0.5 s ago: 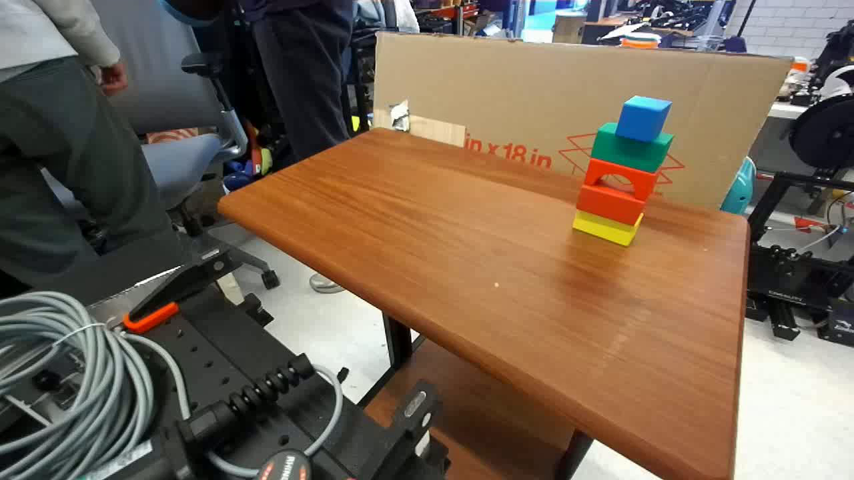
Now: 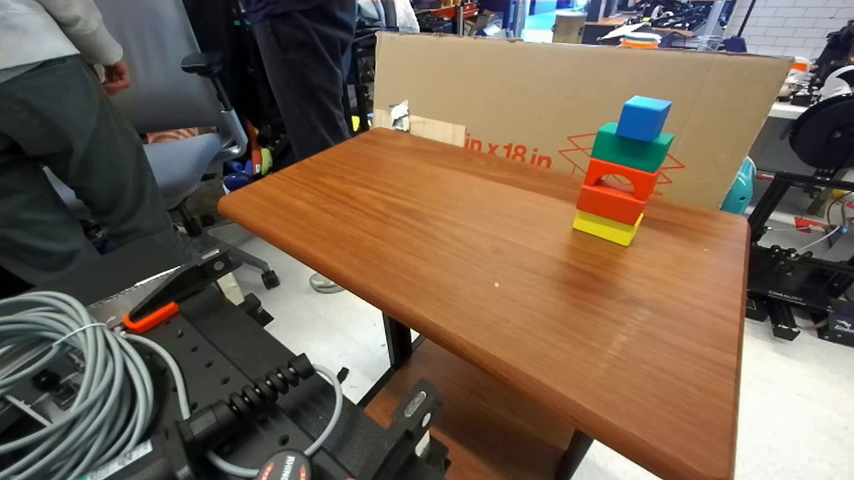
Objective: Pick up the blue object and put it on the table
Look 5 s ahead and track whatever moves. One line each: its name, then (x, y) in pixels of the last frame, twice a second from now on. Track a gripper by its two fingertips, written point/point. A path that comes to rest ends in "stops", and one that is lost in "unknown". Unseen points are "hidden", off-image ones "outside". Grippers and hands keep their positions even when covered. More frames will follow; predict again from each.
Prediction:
black robot gripper: outside outside outside outside outside outside outside outside outside (622, 49)/(768, 61) (612, 69)/(742, 83)

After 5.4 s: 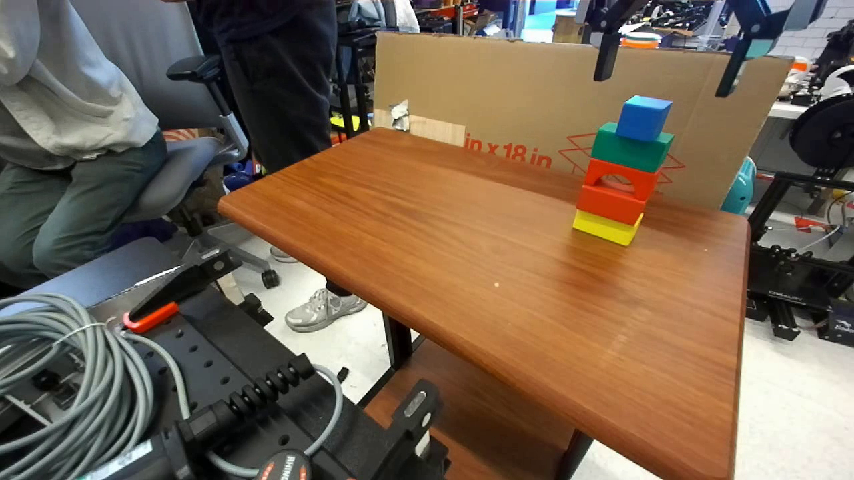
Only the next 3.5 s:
blue cube: (643, 119) (643, 119) (643, 82) (590, 20) (474, 64) (438, 126) (402, 188) (374, 237)
black robot gripper: (600, 80)/(722, 96) (615, 111)/(689, 123) (617, 82)/(671, 88) (566, 27)/(614, 26) (453, 65)/(494, 67) (418, 123)/(458, 127) (383, 181)/(422, 188) (355, 228)/(394, 236)

